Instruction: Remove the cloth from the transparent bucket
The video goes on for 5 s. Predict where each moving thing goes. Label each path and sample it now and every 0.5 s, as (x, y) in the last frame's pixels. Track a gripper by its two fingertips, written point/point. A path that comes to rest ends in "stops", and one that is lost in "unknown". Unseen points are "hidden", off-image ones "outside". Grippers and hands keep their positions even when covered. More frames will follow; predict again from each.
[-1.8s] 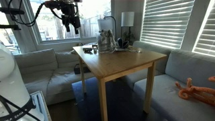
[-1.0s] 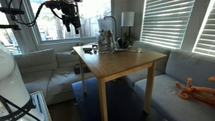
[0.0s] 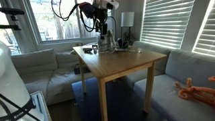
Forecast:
grey and white striped cloth: (106, 41) (106, 41) (106, 41) (106, 41) (106, 41) (106, 41) (104, 40) (101, 40) (98, 39) (100, 40) (103, 34)
gripper: (102, 39)/(97, 32) (103, 37)/(100, 30) (109, 33)/(109, 24) (108, 38)/(112, 29) (109, 39)/(115, 32) (114, 40)/(117, 36) (114, 32)/(114, 31) (105, 19)/(105, 19) (99, 27)/(99, 27) (102, 32)/(102, 32) (104, 23)/(105, 22)

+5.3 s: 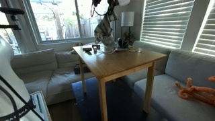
grey and white striped cloth: (105, 31) (106, 28) (106, 26) (107, 23) (109, 23) (110, 21) (110, 16) (118, 14) (138, 21) (145, 31) (136, 34)
gripper: (109, 16)/(109, 16) (114, 8)/(114, 8) (115, 0)/outside outside outside outside outside outside outside outside outside

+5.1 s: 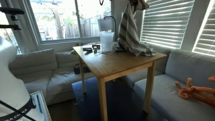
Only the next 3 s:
grey and white striped cloth: (133, 35) (131, 38) (132, 44) (133, 46) (133, 46) stops
gripper: (136, 5)/(136, 4) (132, 14)/(132, 14) (131, 31)/(131, 31) (136, 38)/(136, 37) (130, 24)/(127, 18) (119, 9)/(110, 2) (114, 3)/outside

